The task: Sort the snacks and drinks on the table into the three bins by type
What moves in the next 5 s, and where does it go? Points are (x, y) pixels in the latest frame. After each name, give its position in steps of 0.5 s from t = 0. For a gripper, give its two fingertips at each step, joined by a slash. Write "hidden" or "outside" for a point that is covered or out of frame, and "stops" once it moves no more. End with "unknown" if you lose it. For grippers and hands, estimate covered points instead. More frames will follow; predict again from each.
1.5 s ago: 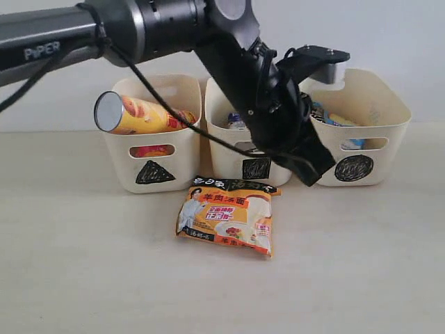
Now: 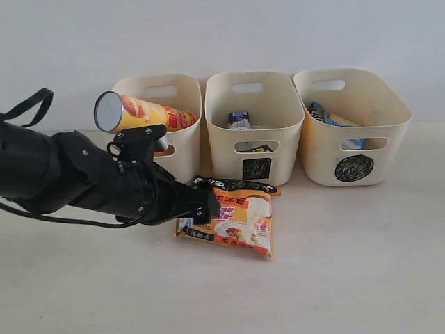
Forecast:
orange instant noodle packet: (227, 216) (231, 215) (234, 215) (259, 186) (298, 139) (334, 68) (349, 51) (347, 74) (342, 92) (337, 111) (337, 115)
robot's left gripper: (162, 210)/(218, 211) (169, 216)/(221, 213) (198, 217)/(223, 214) (216, 220)/(233, 221) (252, 162)/(266, 159) (284, 24)/(299, 16) (304, 44)/(318, 38) (308, 66)/(330, 62) (325, 45)/(332, 46) (298, 96)/(300, 97) (254, 132)/(256, 134)

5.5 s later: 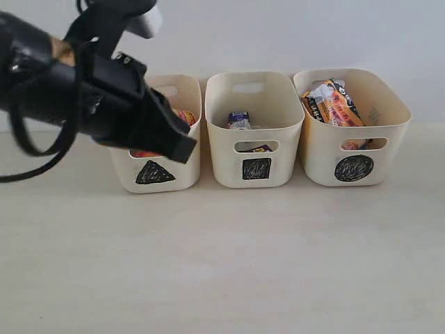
robot's left gripper: (183, 133)/(186, 134) (83, 234)/(86, 237) outside outside outside outside stops

